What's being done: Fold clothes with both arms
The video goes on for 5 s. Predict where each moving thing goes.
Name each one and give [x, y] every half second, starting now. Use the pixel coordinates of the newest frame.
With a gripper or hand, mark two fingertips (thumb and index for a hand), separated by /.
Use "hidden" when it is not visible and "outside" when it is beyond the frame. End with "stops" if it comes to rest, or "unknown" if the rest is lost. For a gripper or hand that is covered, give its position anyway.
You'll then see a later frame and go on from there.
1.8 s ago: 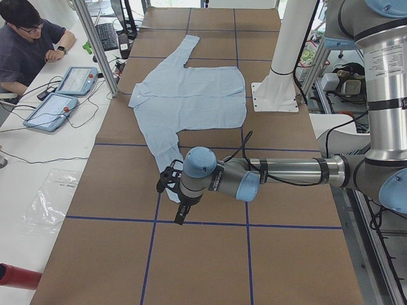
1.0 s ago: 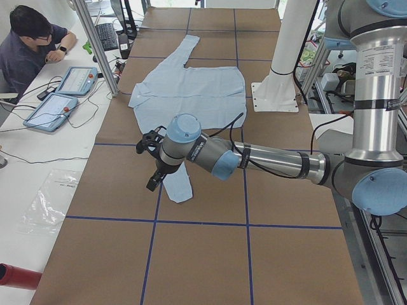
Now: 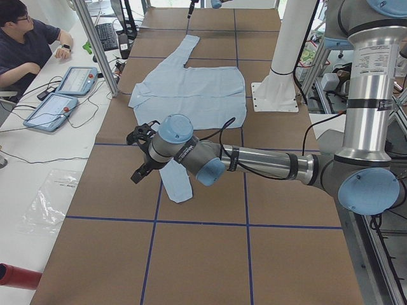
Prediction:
hand on the left: [37, 66]/[39, 71] [57, 61]/[60, 66] [76, 57]/[79, 61] stops
hand on the right: [57, 53]/[57, 58] [65, 52]/[68, 57] [74, 51]/[78, 56] stops
robot's left gripper: [138, 180]/[155, 165] [138, 181]/[155, 166] [139, 181]/[156, 166] [139, 182]/[157, 167] [143, 183]/[161, 168] [144, 182]/[162, 167] [144, 182]/[161, 167] [146, 187]/[163, 171] [148, 192]/[164, 175] stops
robot's right gripper: [188, 19]/[189, 14] [189, 30]/[191, 26] [191, 36]/[192, 32] [191, 38]/[192, 35] [192, 39]/[192, 36] [191, 38]/[191, 38] [182, 35]/[182, 35] [166, 34]/[166, 34] [158, 49]/[158, 49] [166, 74]/[166, 74] [175, 91]/[175, 90]

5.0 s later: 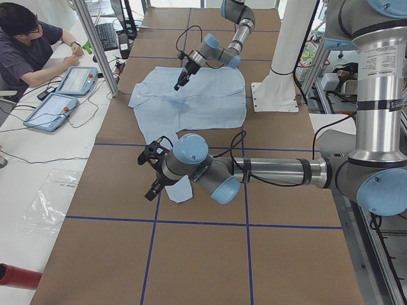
robot's left gripper: [150, 195]/[164, 177] [147, 192]/[162, 174] [143, 184]/[157, 166] [151, 177]/[163, 159] [162, 182]/[169, 164] [172, 196]/[177, 179] [182, 198]/[187, 182] [185, 197]/[190, 181] [187, 196]/[191, 182] [187, 197]/[191, 184] [188, 194]/[190, 187]
robot's right gripper: [175, 91]/[175, 90] [175, 92]/[175, 86] [161, 68]/[163, 62] [162, 36]/[163, 30] [171, 19]/[171, 14] [175, 17]/[175, 11] stops

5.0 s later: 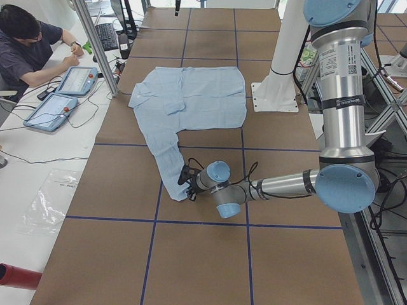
light blue shirt: [184, 108] [184, 107] [185, 106] [186, 103] [187, 101] [188, 99] stops
robot's left gripper: [188, 194]/[190, 187] [188, 185]/[188, 185] [182, 157]/[182, 157] [170, 119]/[170, 118] [170, 86]/[170, 86] [169, 73]/[169, 72] [183, 71]/[183, 71] [190, 78]/[192, 69] [194, 83]/[199, 71] [201, 100]/[207, 87] [214, 113]/[218, 100]
robot's right gripper: [176, 17]/[176, 12] [176, 17]/[176, 12] [176, 17]/[176, 12] [177, 17]/[177, 12] [177, 17]/[177, 12] [178, 17]/[178, 12] [178, 18]/[178, 12] [178, 17]/[178, 12] [180, 20]/[181, 14] [196, 35]/[197, 29] [211, 51]/[212, 44]

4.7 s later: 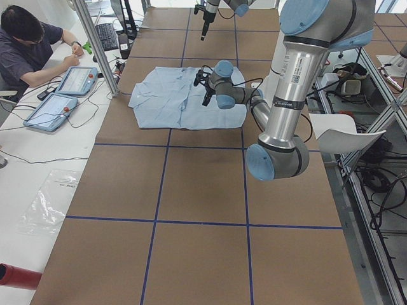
robot's left gripper: [204, 104]/[209, 91] [223, 119]/[225, 106] [234, 127]/[234, 115] [235, 127]/[235, 120] [237, 127]/[238, 121] [239, 127]/[239, 122] [239, 122]/[239, 122] [239, 117]/[239, 117] [238, 114]/[238, 114] stops
robot's right gripper: [202, 42]/[204, 36] [215, 54]/[216, 47] [217, 55]/[218, 49] [217, 56]/[219, 49] [218, 56]/[219, 50] [218, 56]/[219, 50] [218, 57]/[220, 50] [222, 58]/[224, 53] [229, 64]/[230, 60] [232, 69]/[232, 65] [232, 70]/[232, 67]

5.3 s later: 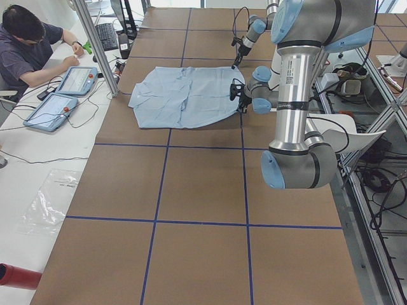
light blue shirt: [188, 97] [192, 95] [197, 92] [201, 89] [196, 91] [191, 93] [188, 95] stops
robot's left gripper: [238, 111]/[238, 111] [238, 110]/[238, 110] [246, 95]/[246, 95] [251, 76]/[251, 76] [223, 78]/[223, 78] [199, 82]/[199, 82] [176, 94]/[176, 94] [168, 108]/[168, 108] [169, 113]/[169, 113] [168, 116]/[171, 110] [180, 118]/[186, 106]
robot's right gripper: [232, 69]/[232, 68] [233, 64]/[233, 64] [240, 44]/[240, 44] [239, 33]/[239, 33] [220, 33]/[220, 33] [198, 34]/[198, 34] [181, 43]/[181, 43] [177, 55]/[177, 55] [181, 63]/[181, 63] [178, 61]/[179, 58] [175, 58]/[178, 50]

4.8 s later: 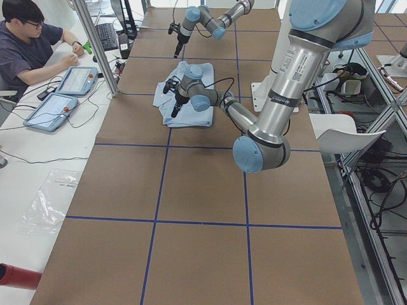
light blue shirt: [187, 97] [187, 97] [187, 97] [187, 96] [185, 97] [180, 101] [172, 112] [166, 119] stops
robot's left gripper: [173, 117]/[178, 106] [198, 122]/[202, 110] [208, 125]/[211, 114] [209, 121]/[210, 116] [206, 118]/[206, 118] [185, 128]/[185, 128] [147, 144]/[147, 144] [123, 140]/[123, 140] [118, 145]/[125, 139] [117, 145]/[127, 136] [118, 144]/[128, 135]
robot's right gripper: [175, 58]/[178, 51] [175, 58]/[178, 50] [175, 58]/[178, 50] [175, 58]/[178, 50] [175, 58]/[178, 50] [175, 59]/[178, 51] [176, 60]/[179, 52] [175, 61]/[178, 54] [167, 74]/[174, 68] [165, 87]/[174, 82] [164, 93]/[173, 89]

